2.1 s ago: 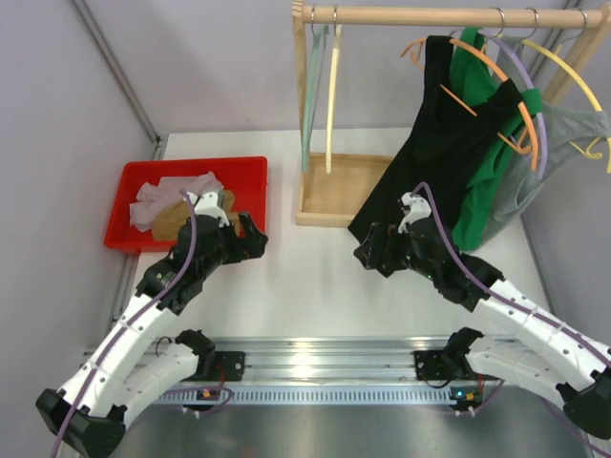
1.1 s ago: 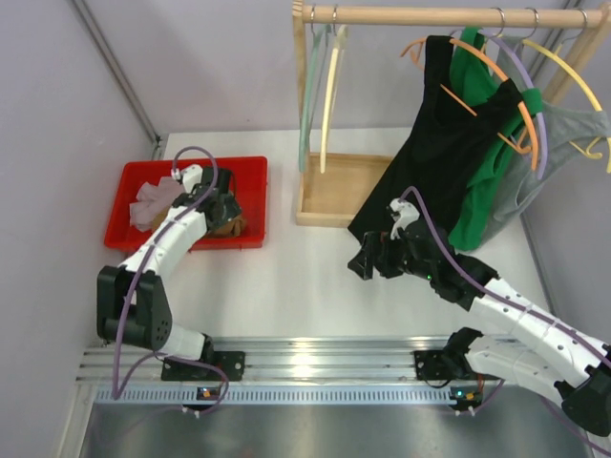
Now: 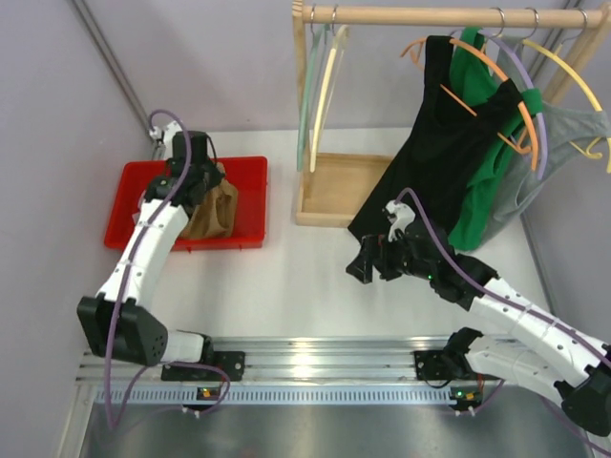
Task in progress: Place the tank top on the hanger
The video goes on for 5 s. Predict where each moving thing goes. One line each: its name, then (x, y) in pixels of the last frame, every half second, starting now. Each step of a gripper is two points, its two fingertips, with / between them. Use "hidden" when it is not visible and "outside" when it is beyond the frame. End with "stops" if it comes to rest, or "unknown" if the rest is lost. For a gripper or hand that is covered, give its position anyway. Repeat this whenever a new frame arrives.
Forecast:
brown tank top: (205, 207) (220, 189) (233, 196) (249, 254) (260, 277) (264, 280) (264, 279) (264, 277) (264, 276) (285, 264) (310, 237)
robot's left gripper: (212, 175)/(212, 175) (200, 148)/(200, 148) (204, 142)/(204, 142) (249, 236)/(249, 236) (283, 280)/(298, 279) (279, 279)/(284, 278) (282, 293)/(286, 293) (286, 307)/(303, 309) (296, 309)/(297, 309) (295, 265)/(295, 265) (275, 224)/(275, 224)
robot's right gripper: (348, 268)/(375, 260) (344, 269)/(370, 262) (340, 261)/(367, 254) (340, 260)/(367, 253) (330, 278)/(354, 272) (317, 293)/(337, 287) (316, 301)/(324, 298) (316, 298)/(317, 298) (317, 293)/(317, 293) (334, 265)/(334, 265) (370, 216)/(370, 216)

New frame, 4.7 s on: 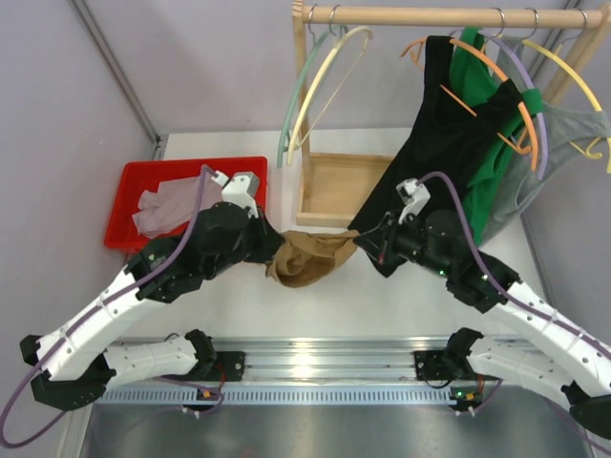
brown tank top: (305, 255) (313, 222) (334, 212) (345, 269) (346, 283) stops
robot's left gripper: (282, 238)/(282, 238) (262, 202)/(262, 202) (253, 176)/(253, 176) (273, 242)/(273, 242) (278, 285)/(296, 283) (273, 283)/(290, 280) (273, 268)/(290, 266) (272, 265)/(289, 262) (270, 265)/(286, 262) (267, 267)/(284, 265) (263, 269)/(280, 267)
robot's right gripper: (355, 237)/(355, 237) (380, 192)/(380, 192) (390, 143)/(390, 143) (363, 214)/(363, 214) (362, 264)/(362, 264) (360, 256)/(374, 256) (356, 181)/(380, 180) (329, 105)/(361, 106) (319, 89)/(353, 93) (302, 86)/(339, 91) (303, 91)/(342, 96)

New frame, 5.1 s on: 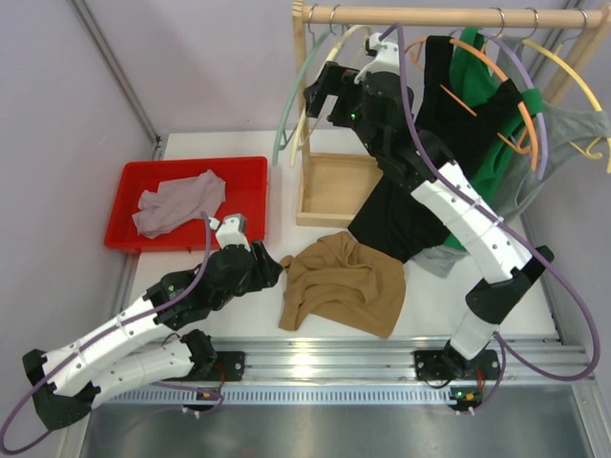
cream hanger: (326, 89) (335, 90) (337, 91) (344, 91) (340, 92) (341, 92) (343, 91) (350, 89) (356, 88) (362, 90) (372, 95)
mint green hanger: (304, 91) (302, 90) (315, 93) (322, 94) (319, 94) (320, 93) stops
robot's right gripper: (306, 92)/(344, 97) (326, 97)/(355, 100) (333, 105)/(360, 107) (338, 108)/(353, 106) (335, 109)/(343, 107) (338, 112)/(344, 111) (343, 110)/(347, 109) (350, 105)/(353, 104) (356, 102)/(360, 101) (361, 102)/(364, 101) (371, 112)/(374, 112)

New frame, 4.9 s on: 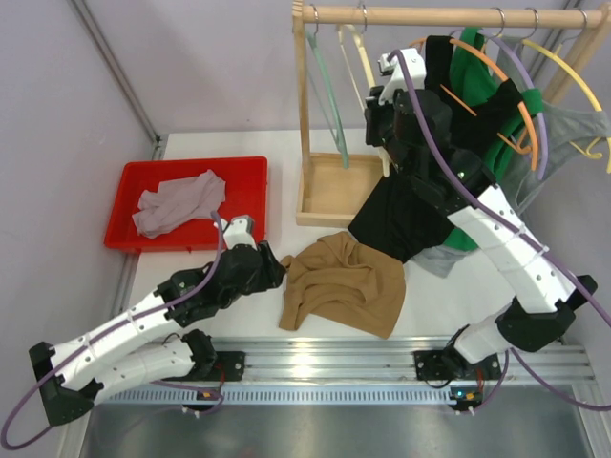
cream hanger: (368, 94) (385, 105) (392, 186) (393, 238) (391, 247) (390, 249) (389, 253) (385, 262) (377, 283) (366, 294) (354, 295)
robot's left gripper: (267, 272)/(284, 269) (274, 272)/(291, 270) (279, 295)/(293, 294) (284, 309)/(299, 310) (283, 307)/(296, 308) (284, 307)/(297, 309) (284, 308)/(296, 309) (289, 302)/(289, 302) (279, 282)/(279, 282) (278, 281)/(278, 281) (282, 276)/(282, 276)
robot's right gripper: (367, 110)/(371, 109) (387, 120)/(390, 119) (407, 205)/(410, 204) (409, 258)/(412, 257) (407, 264)/(410, 263) (406, 265)/(409, 265) (405, 269)/(407, 268) (403, 275)/(405, 274) (399, 299)/(401, 297) (392, 313)/(393, 312) (375, 306)/(376, 305)

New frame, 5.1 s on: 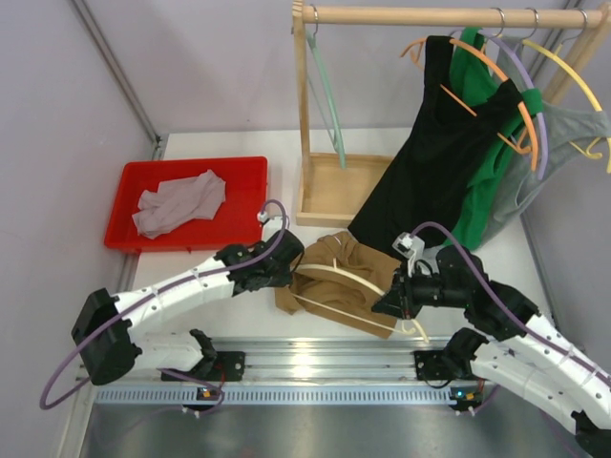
cream hanger: (349, 294) (341, 296) (333, 295) (326, 297) (325, 296) (325, 296) (324, 296) (323, 297) (317, 297) (314, 300) (313, 304)
robot's left gripper: (282, 276)/(282, 276) (283, 273)/(283, 273) (288, 269)/(288, 269) (290, 269)/(290, 269) (284, 270)/(298, 272) (302, 265)/(317, 270) (314, 261)/(329, 266) (322, 266)/(322, 266) (316, 268)/(316, 268) (316, 271)/(317, 271) (319, 275)/(319, 275)
robot's right gripper: (372, 307)/(373, 305) (363, 312)/(364, 310) (355, 310)/(356, 309) (350, 313)/(351, 312) (349, 312)/(350, 310) (348, 312)/(349, 311) (348, 312)/(349, 311) (349, 312)/(350, 311) (351, 300)/(365, 290) (360, 285)/(369, 283) (356, 289)/(367, 284)

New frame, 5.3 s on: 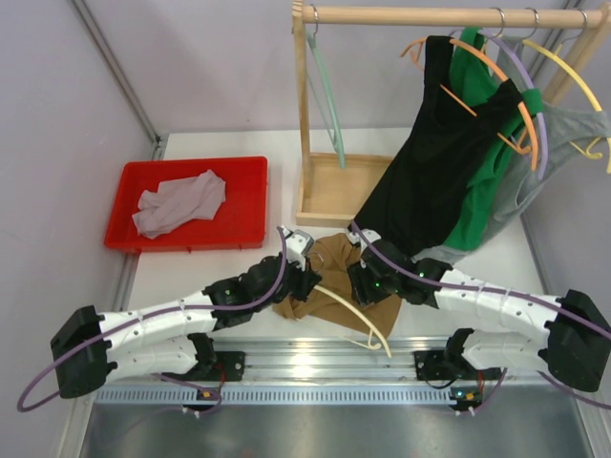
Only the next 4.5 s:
cream hanger: (312, 307) (312, 308) (312, 308) (311, 308) (307, 295) (294, 287) (283, 281) (276, 280) stops
robot's left gripper: (320, 276)/(320, 276) (320, 277)/(320, 277) (319, 278)/(320, 278) (319, 278)/(319, 278) (311, 267)/(311, 267) (294, 257)/(294, 257) (284, 251)/(284, 251) (272, 251)/(273, 251) stops
robot's right gripper: (354, 296)/(367, 289) (362, 299)/(374, 293) (359, 304)/(371, 299) (364, 302)/(375, 297) (373, 293)/(373, 293) (378, 293)/(378, 293) (380, 294)/(381, 294) (380, 294)/(380, 294) (376, 295)/(377, 295) (380, 288)/(380, 288)

